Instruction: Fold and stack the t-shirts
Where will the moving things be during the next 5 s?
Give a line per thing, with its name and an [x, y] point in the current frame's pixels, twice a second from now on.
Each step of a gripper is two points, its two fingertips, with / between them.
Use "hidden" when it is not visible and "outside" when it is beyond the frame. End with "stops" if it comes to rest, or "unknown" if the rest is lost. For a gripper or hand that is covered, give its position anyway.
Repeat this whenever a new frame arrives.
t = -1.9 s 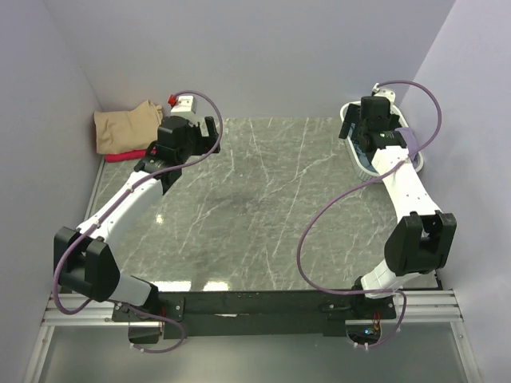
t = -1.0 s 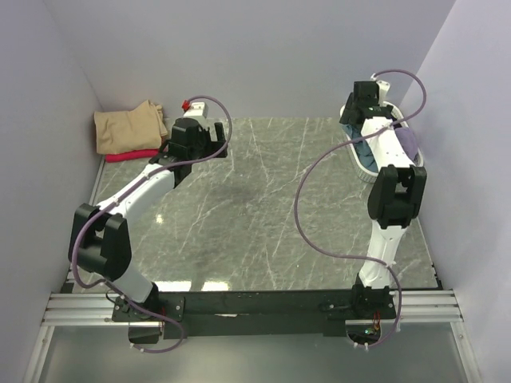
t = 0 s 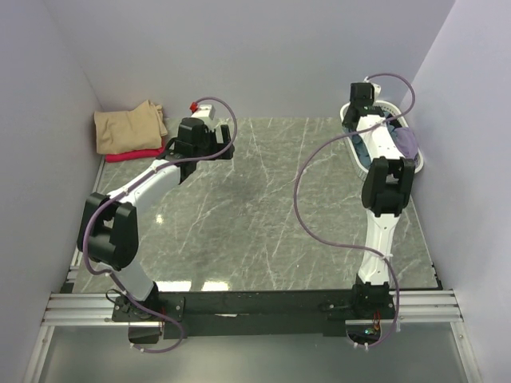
blue-grey t-shirt: [370, 146] [358, 130] [303, 151] [289, 173] [276, 194] [265, 215] [263, 223] stops
robot's left gripper: [210, 148]/[234, 148] [213, 146]/[237, 147] [205, 143]/[229, 142] [183, 138]/[210, 133] [187, 143]/[214, 138] [197, 155]/[222, 152] [200, 155]/[225, 152] stops
robot's right gripper: [352, 126]/[352, 126] [357, 92]/[357, 92] [321, 104]/[321, 104] [294, 133]/[294, 133] [275, 149]/[275, 149] [260, 217]/[263, 214] [274, 204]/[292, 196] [271, 215]/[290, 211] [296, 215]/[310, 222] [294, 201]/[303, 209] [292, 187]/[292, 187]

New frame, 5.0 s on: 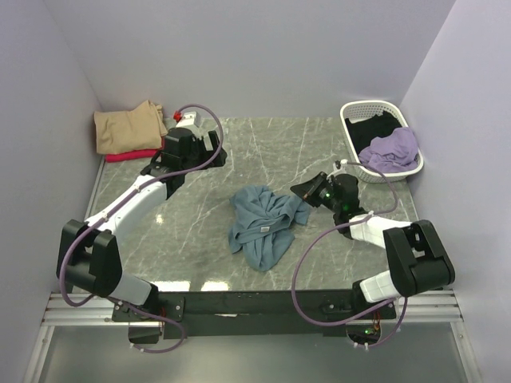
blue-grey t-shirt: [263, 224] [263, 224] [263, 224] [266, 223] [279, 195] [267, 178] [271, 190] [321, 202] [313, 212] stops
robot's left gripper: [201, 157]/[226, 154] [201, 158]/[226, 155] [201, 158]/[226, 155] [201, 158]/[226, 155] [201, 158]/[226, 155] [192, 153]/[217, 147] [193, 151]/[217, 145] [219, 159]/[238, 156] [263, 186]/[279, 187] [269, 196]/[286, 199] [277, 198]/[277, 198]
robot's right gripper: [292, 187]/[292, 187] [295, 186]/[304, 194] [294, 194]/[300, 200] [293, 190]/[293, 190] [291, 128]/[291, 128] [263, 103]/[263, 103] [307, 114]/[307, 114] [349, 114]/[349, 114] [342, 132]/[342, 132] [339, 135]/[339, 135] [338, 136]/[338, 136]

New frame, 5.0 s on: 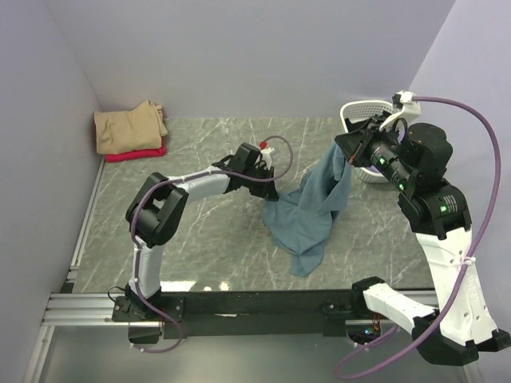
blue-grey t-shirt: [311, 212] [269, 176] [264, 185] [269, 205] [270, 214] stops
robot's left gripper: [277, 198]/[277, 198] [211, 136]/[211, 136] [162, 162]/[162, 162] [198, 178]/[210, 178] [228, 188]/[240, 189] [228, 190]/[242, 191] [238, 198]/[238, 198] [203, 151]/[203, 151] [214, 184]/[231, 185] [224, 196]/[239, 196] [230, 202]/[234, 202]
robot's right gripper: [338, 136]/[338, 136] [347, 134]/[347, 134] [354, 134]/[354, 134] [342, 141]/[342, 141] [332, 143]/[332, 143] [330, 143]/[330, 143] [330, 144]/[330, 144] [342, 140]/[342, 140] stops

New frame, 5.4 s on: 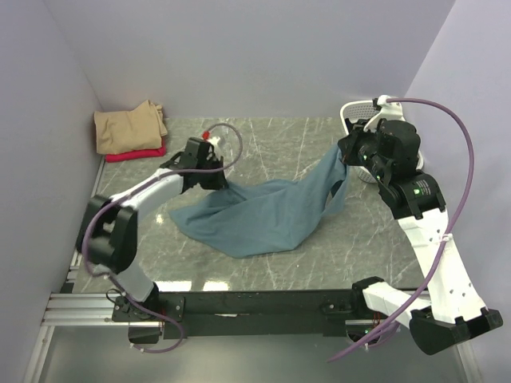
blue-grey t-shirt: [269, 211] [256, 197] [255, 209] [252, 214] [251, 217] [251, 217] [251, 217] [251, 217] [246, 213] [238, 208] [237, 208]
robot's left gripper: [227, 185]/[227, 185] [174, 164]/[174, 164] [193, 225]/[195, 224] [186, 215]/[213, 207] [193, 178]/[219, 173] [184, 192]/[208, 186] [183, 194]/[207, 190] [206, 191]/[206, 191] [198, 167]/[198, 167] [176, 154]/[176, 154] [176, 155]/[176, 155]
robot's right gripper: [341, 140]/[341, 140] [350, 139]/[350, 139] [336, 173]/[336, 173] [331, 189]/[349, 195] [316, 165]/[336, 170] [312, 166]/[331, 170] [314, 166]/[333, 169] [331, 188]/[347, 195] [340, 199]/[355, 208] [342, 215]/[357, 225] [334, 201]/[348, 212]

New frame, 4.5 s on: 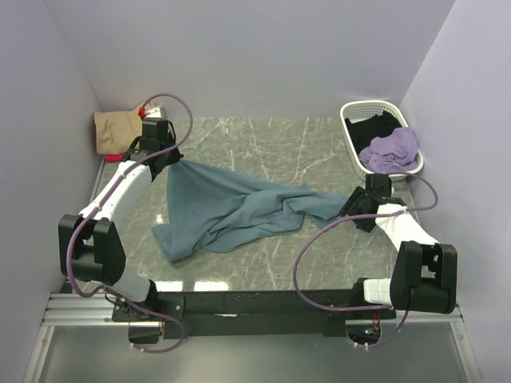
blue-grey t-shirt: [238, 208] [237, 208] [237, 208] [244, 202] [242, 181] [232, 195] [233, 221] [256, 235] [259, 220] [262, 206] [264, 195]
robot's left gripper: [176, 154]/[176, 154] [176, 155]/[176, 155] [177, 155]/[177, 155] [175, 152]/[175, 152] [137, 124]/[137, 124] [90, 129]/[90, 129] [37, 149]/[37, 149] [153, 152]/[153, 152] [173, 147]/[173, 147] [175, 136]/[175, 136] [160, 137]/[183, 128]
robot's right gripper: [342, 215]/[357, 225] [334, 201]/[348, 212] [332, 195]/[335, 198] [339, 170]/[339, 170] [359, 128]/[359, 128] [387, 126]/[387, 126] [395, 153]/[395, 153] [357, 159]/[357, 159] [334, 155]/[334, 155] [329, 125]/[329, 125] [324, 124]/[338, 132]

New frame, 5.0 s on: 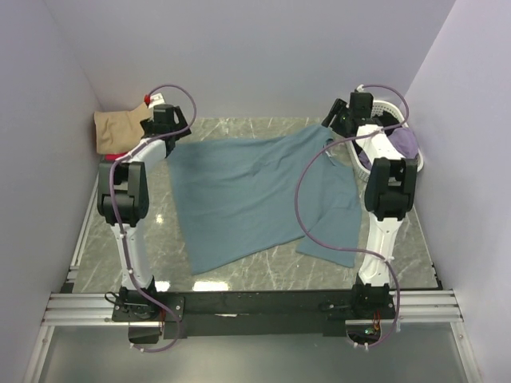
robot's left gripper: [160, 137]/[183, 128] [191, 151]/[215, 143] [188, 225]/[210, 213] [185, 255]/[208, 241] [188, 269]/[213, 256] [190, 270]/[214, 257] [191, 269]/[216, 256] [194, 266]/[220, 254] [195, 266]/[220, 254] [206, 259]/[207, 258] [205, 241]/[205, 241]
robot's right gripper: [323, 123]/[337, 131] [338, 142]/[355, 151] [344, 196]/[360, 208] [343, 216]/[358, 229] [345, 224]/[357, 238] [342, 239]/[357, 256] [341, 248]/[356, 266] [340, 249]/[353, 266] [344, 255]/[344, 255] [343, 242]/[343, 242] [346, 221]/[346, 221]

